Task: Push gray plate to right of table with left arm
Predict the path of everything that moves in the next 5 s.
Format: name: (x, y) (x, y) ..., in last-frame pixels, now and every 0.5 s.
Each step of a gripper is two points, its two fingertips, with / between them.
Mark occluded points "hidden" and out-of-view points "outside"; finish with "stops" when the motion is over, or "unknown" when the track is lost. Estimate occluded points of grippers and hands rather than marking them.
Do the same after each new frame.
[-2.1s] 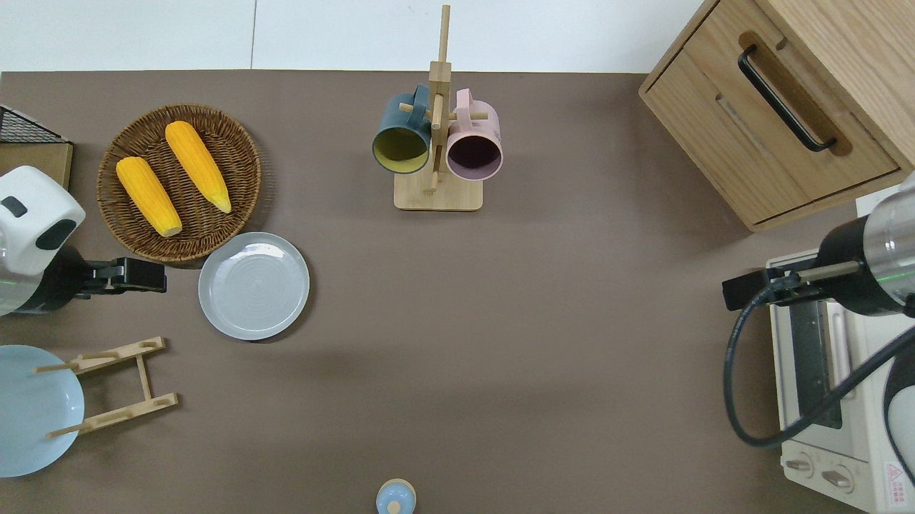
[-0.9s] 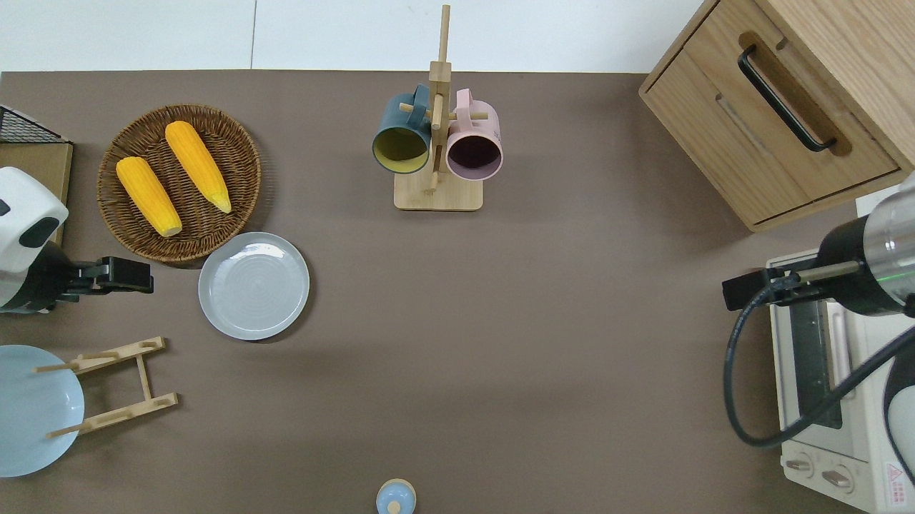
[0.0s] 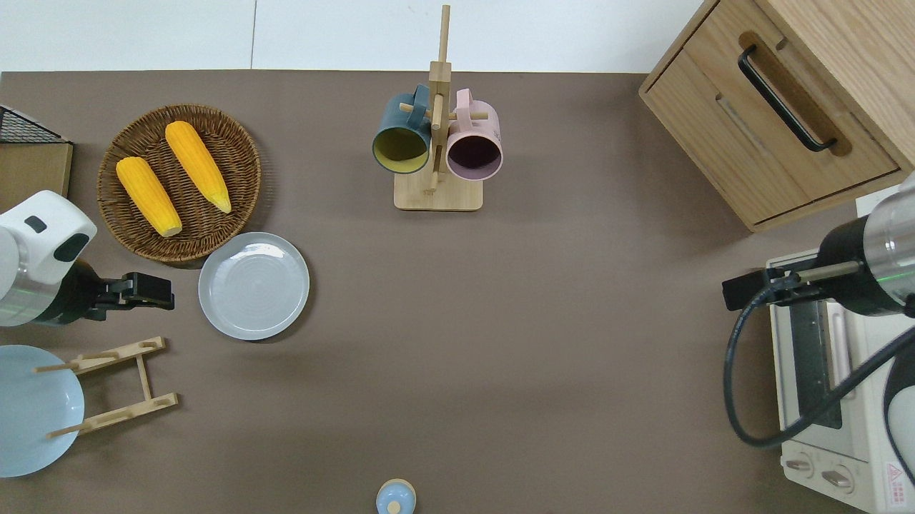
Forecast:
gray plate: (253, 286) (253, 286) (253, 286) (253, 286) (253, 286) (254, 286) (254, 287) (257, 306) (259, 316) (271, 313) (303, 312)
robot's left gripper: (170, 305)/(105, 315) (180, 304)/(122, 322) (200, 311)/(146, 331) (216, 322)/(165, 342) (224, 332)/(175, 352) (228, 332)/(181, 351) (229, 330)/(186, 348) (215, 335)/(207, 338) (214, 335)/(211, 336) (227, 333)/(225, 334) (263, 335)/(262, 336)

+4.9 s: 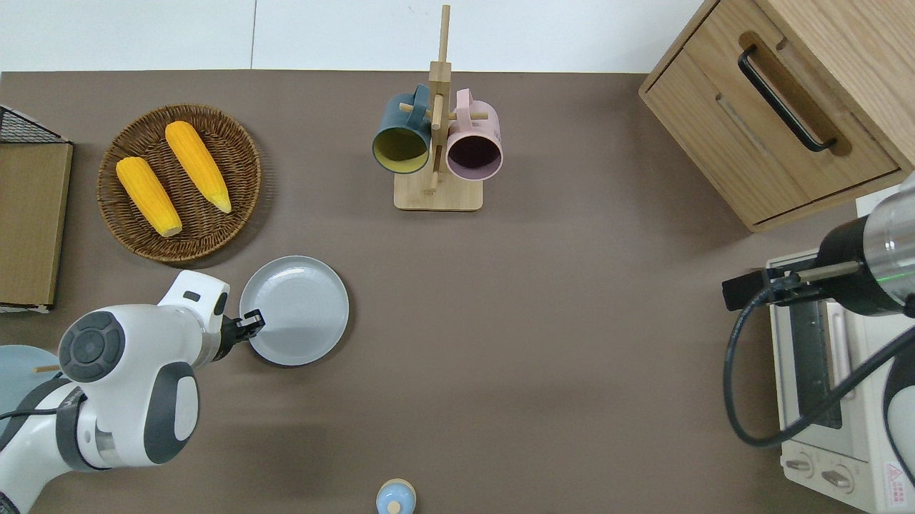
gray plate: (295, 311) (327, 312) (365, 316) (406, 318) (439, 318) (468, 317) (502, 316) (526, 314) (550, 317) (575, 321) (579, 321)
robot's left gripper: (254, 335)/(252, 335) (285, 338)/(284, 338) (319, 344)/(317, 345) (363, 348)/(362, 348) (397, 350)/(396, 351) (427, 349)/(426, 350) (462, 348)/(461, 349) (485, 347)/(484, 348) (518, 349)/(517, 350) (536, 354)/(535, 355) (543, 353)/(541, 354)

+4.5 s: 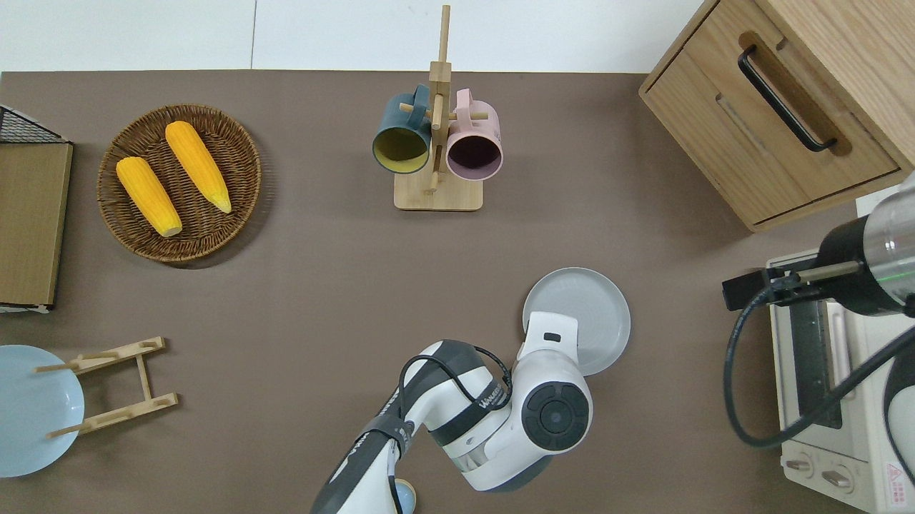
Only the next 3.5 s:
robot's left gripper: (537, 354)/(536, 355) (543, 353)/(541, 354) (552, 340)/(523, 362) (525, 309)/(484, 342) (439, 288)/(385, 317) (333, 267)/(269, 292) (218, 263)/(145, 275) (139, 269)/(64, 273)

